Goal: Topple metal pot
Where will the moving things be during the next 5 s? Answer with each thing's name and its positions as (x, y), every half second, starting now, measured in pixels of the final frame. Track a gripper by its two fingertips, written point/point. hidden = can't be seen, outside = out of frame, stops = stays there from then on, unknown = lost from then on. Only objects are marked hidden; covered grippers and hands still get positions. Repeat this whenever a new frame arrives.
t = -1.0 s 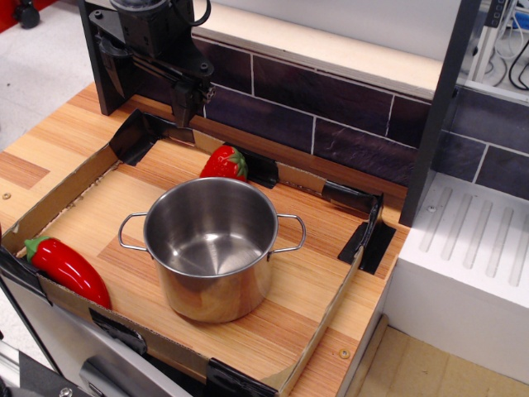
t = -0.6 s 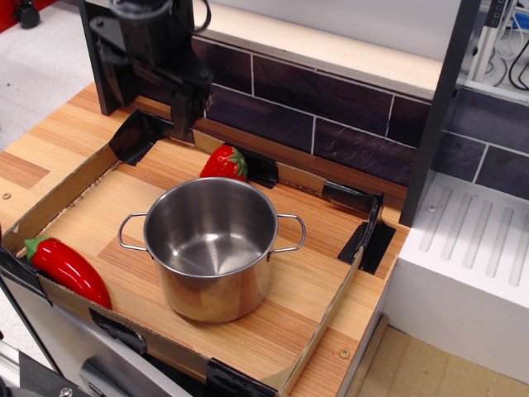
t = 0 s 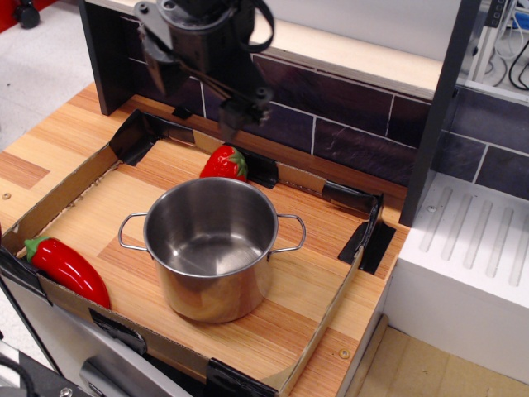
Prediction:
metal pot: (212, 248) (212, 248) (212, 248) (212, 248) (212, 247) (220, 217) (220, 229) (244, 235) (260, 232) (244, 237) (217, 254)
black robot gripper: (164, 93)/(228, 140) (220, 136)/(254, 194) (279, 203)/(268, 257) (285, 223)/(270, 273) (275, 231)/(266, 258) (263, 196)/(260, 228) (237, 198)/(250, 234) (236, 194)/(260, 219) (242, 182)/(269, 198) (229, 167)/(274, 183) (212, 157)/(271, 184)

